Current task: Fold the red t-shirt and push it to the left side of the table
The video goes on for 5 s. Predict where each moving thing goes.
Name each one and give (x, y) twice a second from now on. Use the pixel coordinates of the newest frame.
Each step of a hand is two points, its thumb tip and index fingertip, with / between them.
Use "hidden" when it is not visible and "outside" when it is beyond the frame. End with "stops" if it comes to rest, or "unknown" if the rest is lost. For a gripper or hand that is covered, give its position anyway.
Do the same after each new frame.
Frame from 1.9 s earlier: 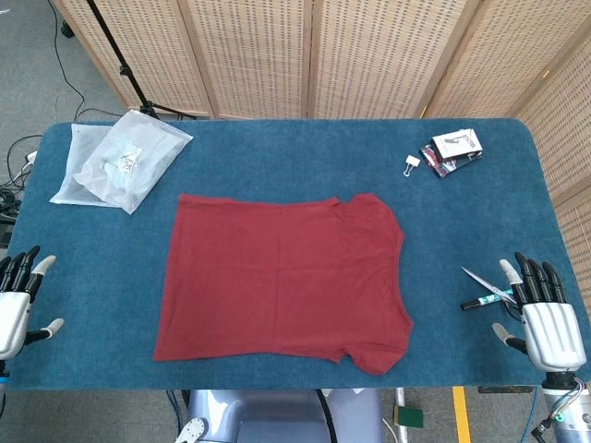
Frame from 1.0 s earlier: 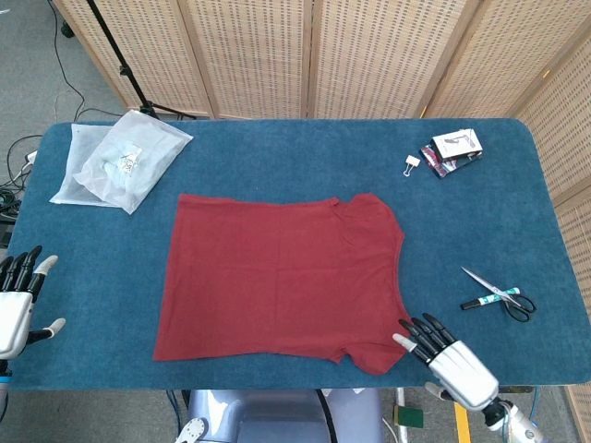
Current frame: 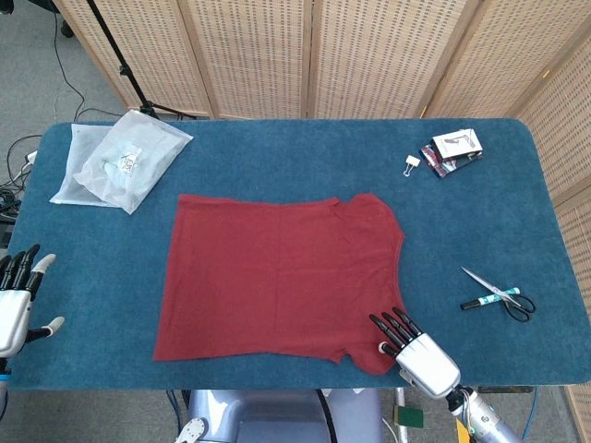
left robot hand: (63, 318)/(54, 256) (63, 318)/(54, 256) (72, 320)/(67, 257) (106, 342)/(115, 290) (140, 365)/(162, 325) (153, 364)/(175, 327) (161, 359)/(182, 325) (166, 353)/(183, 325) (167, 350)/(175, 338) (165, 351)/(168, 344) (161, 360)/(163, 355)
right robot hand: (400, 372)/(381, 350) (390, 369)/(378, 358) (384, 368)/(375, 362) (382, 369)/(374, 364) (383, 369)/(374, 365) (383, 367)/(375, 363) (383, 366)/(375, 363) (384, 365)/(375, 362) (385, 364)/(376, 361) (385, 364)/(376, 361) (386, 375)/(377, 372)

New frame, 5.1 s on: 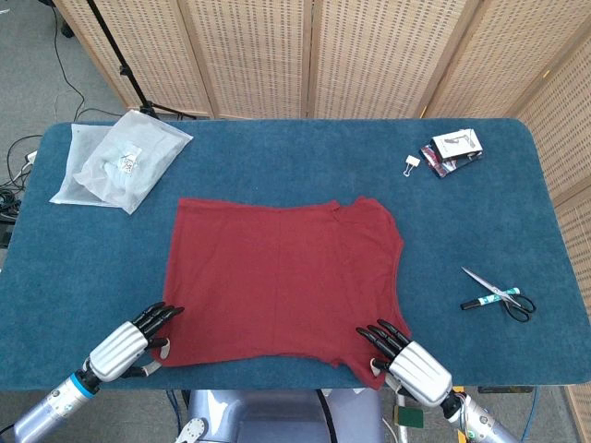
red t-shirt: (285, 285) (284, 311) (283, 333) (283, 341) (284, 329) (286, 312) (286, 303) (285, 298) (284, 294) stops
left robot hand: (161, 363)/(163, 357) (153, 389)/(156, 385) (146, 412)/(148, 407) (143, 414)/(146, 410) (152, 379)/(155, 374) (162, 332)/(166, 327) (167, 295)/(170, 289) (170, 277)/(172, 270) (174, 264)/(175, 258) (175, 257)/(177, 249) (182, 257)/(190, 215)
right robot hand: (386, 377)/(377, 375) (389, 409)/(380, 406) (393, 433)/(383, 430) outside (396, 396)/(386, 397) (392, 341)/(382, 342) (388, 299)/(378, 298) (384, 276)/(373, 275) (384, 260)/(373, 258) (387, 256)/(376, 253) (388, 256)/(378, 252)

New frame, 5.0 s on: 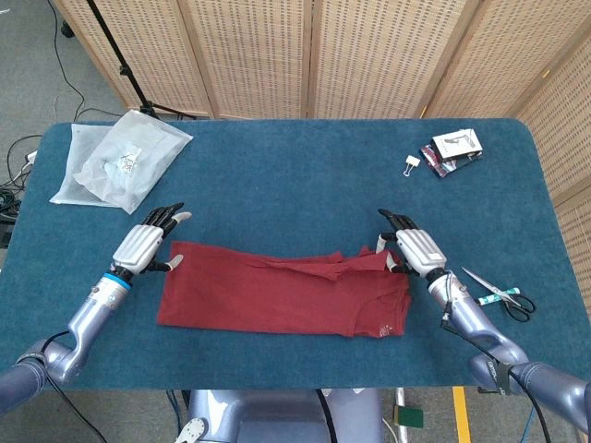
red t-shirt: (284, 292) (284, 291) (284, 289) (284, 289) (284, 289) (284, 289) (284, 289) (284, 289) (284, 289) (284, 289) (272, 285)
left robot hand: (182, 257)/(190, 215) (174, 254)/(182, 209) (169, 255)/(176, 208) (166, 254)/(174, 208) (162, 252)/(170, 205) (168, 253)/(176, 221) (180, 257)/(187, 234) (183, 257)/(187, 242) (184, 257)/(185, 246) (185, 258)/(185, 251) (167, 251)/(167, 245)
right robot hand: (388, 256)/(378, 252) (389, 258)/(381, 237) (393, 268)/(388, 219) (406, 271)/(402, 212) (437, 292)/(434, 226) (458, 321)/(455, 256) stops

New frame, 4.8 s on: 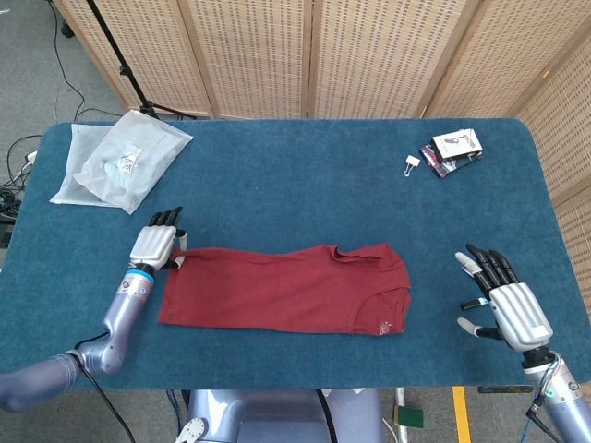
red t-shirt: (284, 289) (254, 279) (199, 264) (159, 256) (143, 253) (152, 253) (169, 252) (185, 252) (193, 254) (198, 255) (199, 255)
left robot hand: (183, 257)/(183, 250) (144, 243)/(144, 237) (83, 228)/(83, 222) (38, 220)/(36, 213) (24, 216)/(21, 209) (57, 214)/(54, 205) (115, 213)/(115, 202) (171, 213)/(174, 203) (203, 217)/(207, 208) (222, 224)/(226, 215) (232, 234)/(246, 196)
right robot hand: (459, 319)/(456, 254) (459, 321)/(456, 256) (456, 324)/(453, 259) (458, 322)/(453, 257) (463, 314)/(460, 251) (468, 309)/(466, 247) (470, 308)/(468, 246) (472, 307)/(471, 244) (474, 305)/(475, 242) stops

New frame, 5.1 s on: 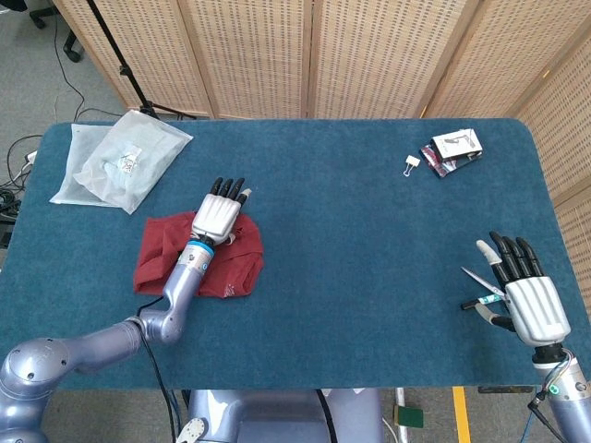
left robot hand: (234, 236)/(250, 191) (229, 229)/(244, 175) (194, 225)/(207, 165) (153, 231)/(163, 184) (160, 243)/(172, 211) (167, 249)/(182, 225) (169, 247)/(184, 230) (174, 243)/(186, 229) (195, 244)/(204, 234) (220, 263)/(233, 250) (224, 281)/(250, 255)
right robot hand: (477, 305)/(477, 242) (475, 307)/(476, 243) (472, 308)/(471, 245) (469, 309)/(466, 247) (468, 309)/(465, 247) (468, 309)/(464, 247) (467, 310)/(464, 247) (467, 310)/(464, 248) (467, 311)/(464, 248) (466, 313)/(462, 250) (463, 316)/(456, 254)

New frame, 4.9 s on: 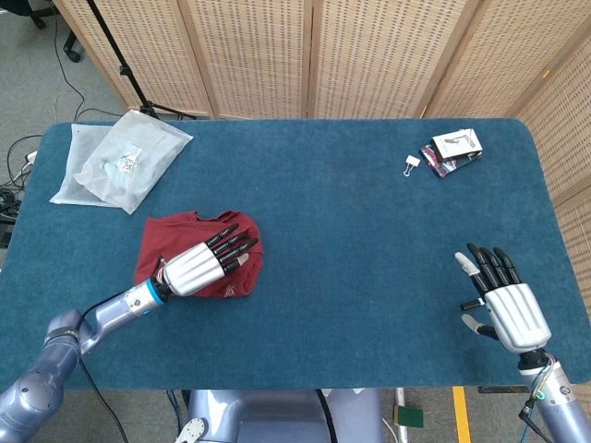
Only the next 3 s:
left robot hand: (225, 280)/(248, 257) (220, 284)/(260, 251) (205, 274)/(227, 228) (163, 286)/(180, 235) (151, 285)/(166, 236) (149, 282)/(161, 231) (139, 278)/(144, 222)

